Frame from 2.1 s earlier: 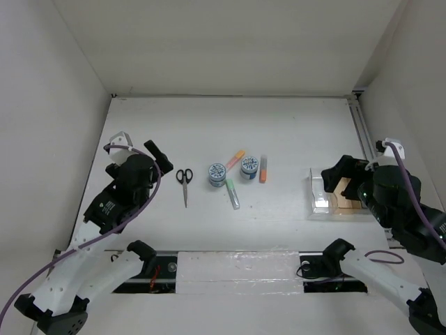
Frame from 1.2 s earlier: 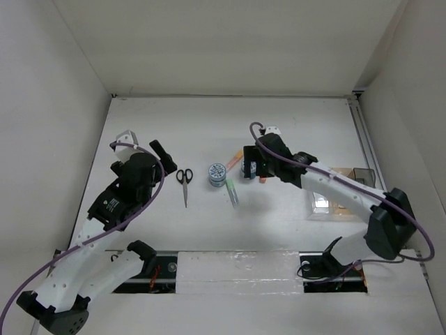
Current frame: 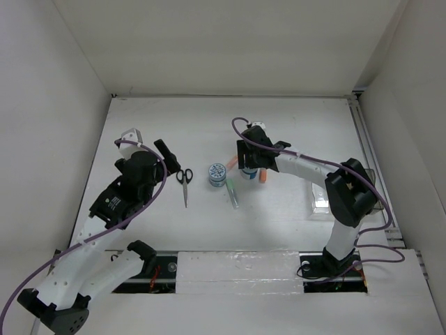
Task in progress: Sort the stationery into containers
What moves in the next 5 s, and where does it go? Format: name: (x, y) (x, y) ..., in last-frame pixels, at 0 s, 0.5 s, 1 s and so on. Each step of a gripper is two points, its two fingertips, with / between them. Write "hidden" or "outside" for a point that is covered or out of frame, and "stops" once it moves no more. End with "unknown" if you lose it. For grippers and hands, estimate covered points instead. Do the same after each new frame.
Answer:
blue jar with patterned lid: (249, 167) (250, 167) (253, 165) (318, 154) (346, 166) (344, 175) (347, 176) (343, 175) (342, 177) (342, 178) hidden
robot's right gripper: (241, 163)/(258, 162) (241, 163)/(257, 161) (245, 161)/(262, 160) (313, 143)/(331, 150) (347, 154)/(363, 165) (340, 164)/(356, 175) (346, 164)/(360, 176) (340, 164)/(355, 175) (337, 164)/(355, 177) (326, 148)/(348, 162) (220, 157)/(244, 153)

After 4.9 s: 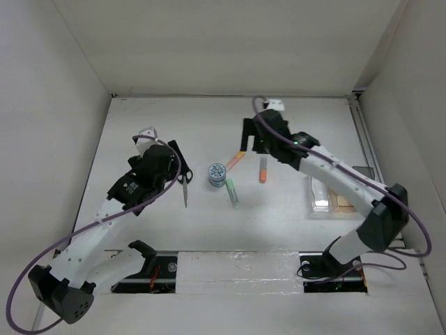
blue jar with patterned lid: (217, 175) (217, 175) (217, 175) (217, 175) (219, 177) (295, 139) (349, 171) (349, 179) (348, 186) (348, 190) (348, 190)
robot's left gripper: (156, 170)/(182, 160) (142, 178)/(167, 163) (143, 178)/(167, 163) (143, 177)/(167, 163) (143, 177)/(168, 163) (143, 176)/(168, 162) (146, 173)/(171, 159) (147, 172)/(172, 159) stops
robot's right gripper: (244, 142)/(268, 143) (205, 167)/(227, 159) (205, 172)/(227, 164) (209, 174)/(224, 168) (210, 174)/(226, 168) (289, 132)/(308, 136) (349, 160)/(366, 172) (342, 172)/(357, 186) (349, 177)/(362, 192) (348, 181)/(361, 195) (347, 181)/(360, 196)

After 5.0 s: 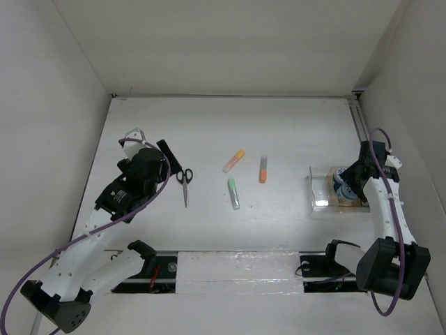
orange highlighter: (263, 169) (263, 169) (263, 169) (263, 169) (263, 169) (264, 168) (280, 165) (339, 162) (364, 178) (367, 182) (371, 178)
robot's left gripper: (149, 170)/(174, 158) (148, 170)/(174, 158) (152, 171)/(177, 160) (142, 172)/(165, 158) (142, 169)/(165, 155) (144, 168)/(167, 155) (144, 166)/(167, 153) (149, 166)/(171, 153) (151, 166)/(173, 154) stops
robot's right gripper: (347, 181)/(360, 196) (345, 176)/(363, 196) (309, 139)/(334, 150) (260, 150)/(284, 152) (259, 162)/(279, 163) (261, 171)/(266, 171) (276, 160)/(281, 161) (350, 160)/(355, 164) (361, 179)/(365, 184) (366, 180)/(370, 185) (373, 176)/(377, 181)

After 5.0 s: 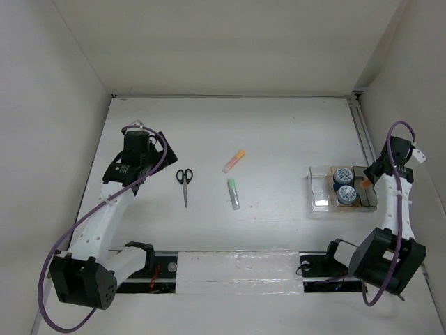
orange highlighter: (371, 178) (370, 178) (368, 178) (333, 162) (316, 175) (319, 180) (322, 184) (325, 186) (325, 186) (321, 189) (314, 191)
robot's right gripper: (373, 176)/(377, 181) (376, 176)/(381, 181) (374, 180)/(378, 184) (330, 159)/(336, 161) (312, 173)/(318, 175) (314, 179)/(320, 182) (319, 184)/(324, 188) (320, 185)/(326, 189) (320, 186)/(325, 189) (317, 188)/(323, 191) (302, 175)/(324, 187)

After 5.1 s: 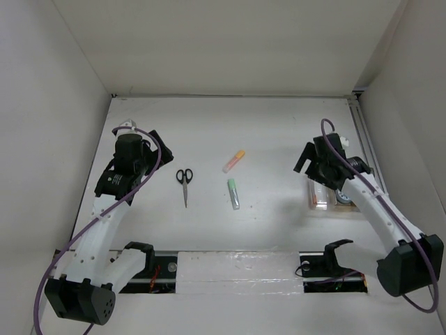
green highlighter: (233, 194) (233, 194) (233, 194) (260, 188) (317, 176) (325, 178) (322, 182) (320, 187) hidden hidden hidden
pink highlighter with yellow cap: (233, 161) (233, 161) (233, 161) (233, 161) (233, 161) (233, 161) (233, 161) (233, 161) (233, 161) (234, 161) (246, 160)
robot's right gripper: (297, 169)/(320, 180) (228, 175)/(251, 173) (226, 194)/(240, 191) (246, 181)/(251, 181) (324, 169)/(329, 172) (323, 174)/(329, 176) (313, 174)/(336, 182) (274, 145)/(299, 150) (228, 149)/(248, 156) (228, 152)/(246, 160) (241, 160)/(245, 161)

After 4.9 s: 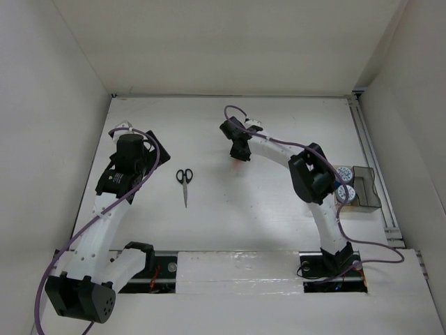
pink highlighter with yellow cap: (238, 161) (288, 160) (323, 170) (324, 174) (324, 174) (323, 179) (325, 188) stops
robot's left gripper: (142, 165)/(164, 152) (142, 165)/(165, 151) (144, 165)/(167, 151) (145, 165)/(167, 151) (144, 164)/(167, 151) (144, 164)/(166, 151) (143, 164)/(166, 150) (142, 166)/(164, 152) (143, 173)/(165, 159) (159, 178)/(179, 164) (163, 184)/(180, 173)
robot's right gripper: (240, 158)/(242, 159) (266, 157)/(271, 157) (326, 159)/(332, 159) (319, 170)/(324, 169) (320, 170)/(325, 169) (317, 174)/(322, 174) (308, 176)/(331, 172) (296, 138)/(323, 137) (273, 153)/(299, 149) (242, 161)/(265, 153) (238, 168)/(260, 158)

